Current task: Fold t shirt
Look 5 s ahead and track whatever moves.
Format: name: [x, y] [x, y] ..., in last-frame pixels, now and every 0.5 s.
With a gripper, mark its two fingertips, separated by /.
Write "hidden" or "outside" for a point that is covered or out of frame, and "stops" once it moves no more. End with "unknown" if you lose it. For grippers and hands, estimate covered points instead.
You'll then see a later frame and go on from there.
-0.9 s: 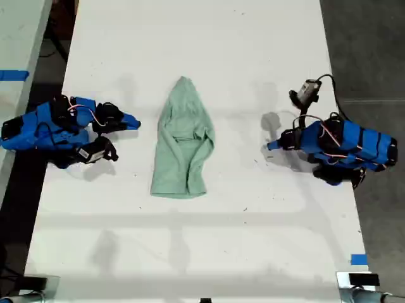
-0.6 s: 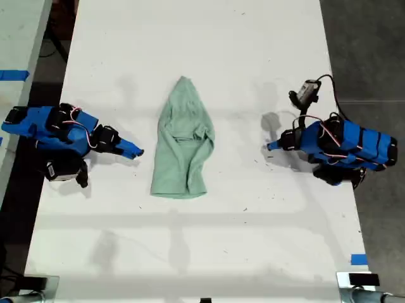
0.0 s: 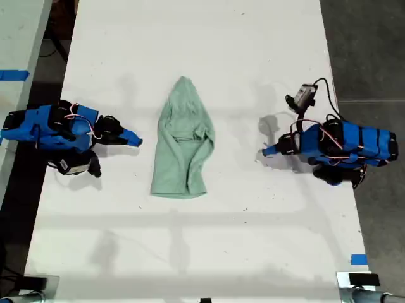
mint green t-shirt: [182, 143] [182, 143] [183, 143] [188, 162] [189, 153] [188, 144] [188, 141] stops
robot's left gripper: [141, 146]/[141, 146] [155, 157]/[162, 157] [163, 185]/[171, 186] [176, 209]/[176, 209] [176, 187]/[176, 187] [167, 110]/[174, 110] [139, 89]/[147, 88] [137, 141]/[137, 141] [138, 151]/[139, 151] [137, 158]/[141, 155] [137, 158]/[142, 154]
robot's right gripper: [268, 153]/[266, 153] [223, 162]/[208, 165] [210, 178]/[193, 182] [210, 197]/[209, 197] [202, 177]/[201, 178] [209, 110]/[195, 111] [239, 100]/[220, 102] [282, 155]/[281, 155] [276, 169]/[271, 169] stops

